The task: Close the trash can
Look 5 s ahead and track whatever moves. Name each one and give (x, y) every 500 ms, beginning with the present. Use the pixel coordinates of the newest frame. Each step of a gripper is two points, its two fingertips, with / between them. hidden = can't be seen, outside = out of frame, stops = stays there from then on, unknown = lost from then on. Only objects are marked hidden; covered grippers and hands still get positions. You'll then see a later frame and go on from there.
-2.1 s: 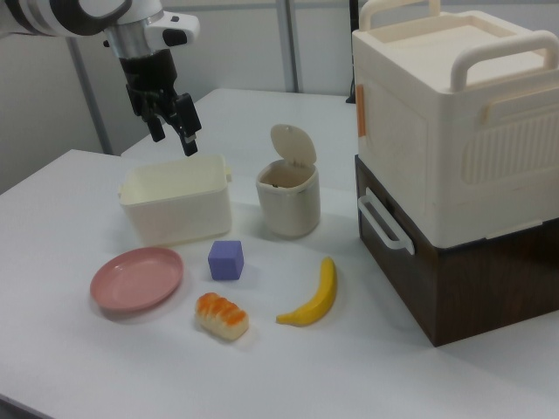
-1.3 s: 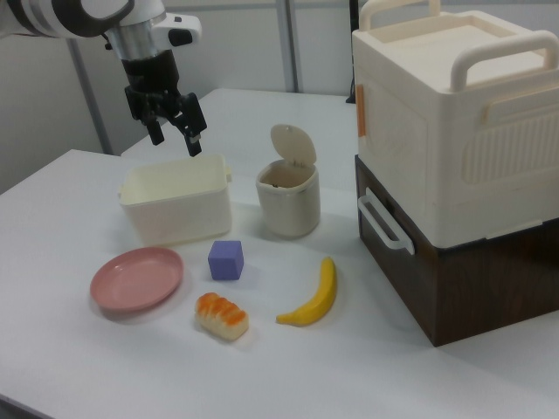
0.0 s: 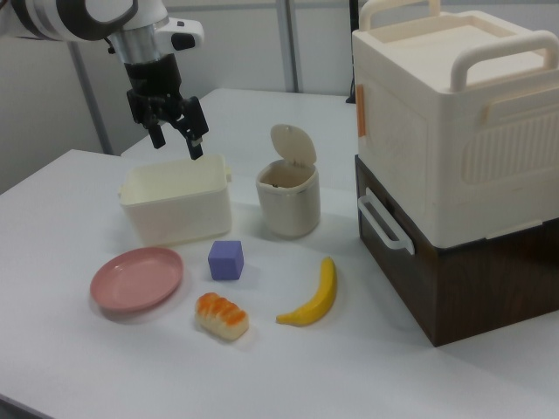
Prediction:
gripper: (199, 157)/(165, 148) (202, 157)/(169, 149) (202, 158)/(170, 151) (201, 174)/(193, 172) (242, 168)/(242, 168) (269, 139)/(268, 139) (287, 108)/(286, 108) (291, 121)/(291, 121) (293, 127)/(293, 127) (293, 131)/(293, 131) (293, 137)/(293, 137)

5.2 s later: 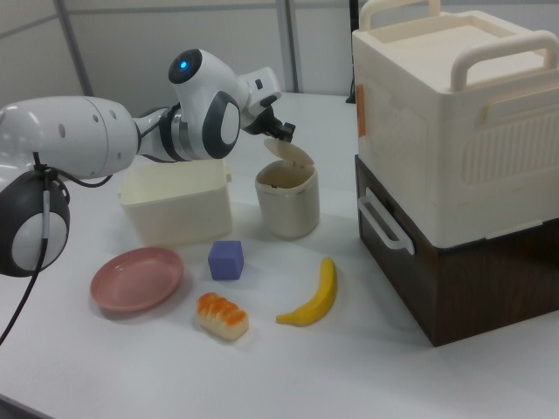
gripper: (292, 141)/(292, 140) (294, 144)/(293, 144) (295, 154)/(294, 154) (293, 174)/(292, 174) (293, 188)/(293, 188) (293, 191)/(293, 191) (298, 163)/(298, 163) (293, 120)/(293, 119) (287, 104)/(286, 104) (288, 119)/(288, 119) (294, 128)/(293, 128)

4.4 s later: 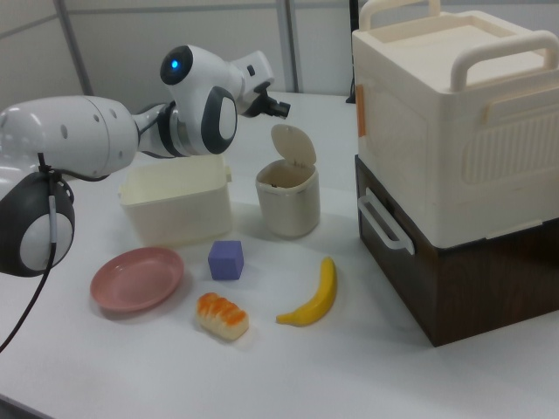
small cream trash can with hinged lid: (289, 187) (286, 189) (284, 191) (281, 193) (281, 196) (281, 199) stops
gripper: (287, 114)/(286, 114) (292, 125)/(292, 125) (299, 139)/(299, 139) (302, 145)/(302, 145) (304, 147)/(304, 147) (297, 161)/(297, 161) (295, 168)/(294, 168) (282, 175)/(282, 175) (279, 176)/(279, 176) (282, 175)/(281, 175) (294, 154)/(293, 154)

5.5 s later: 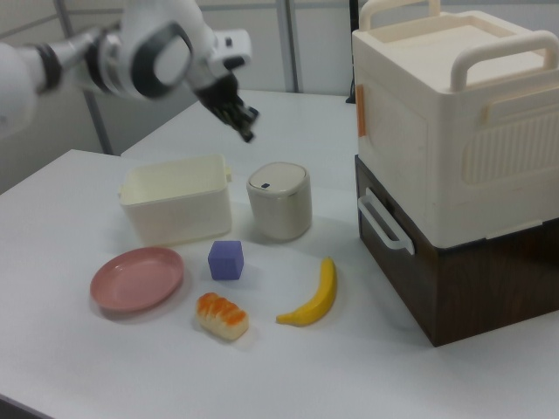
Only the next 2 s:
gripper: (254, 140)/(253, 140) (190, 143)/(189, 142) (172, 149)/(144, 142) (196, 154)/(156, 146) (207, 151)/(172, 140)

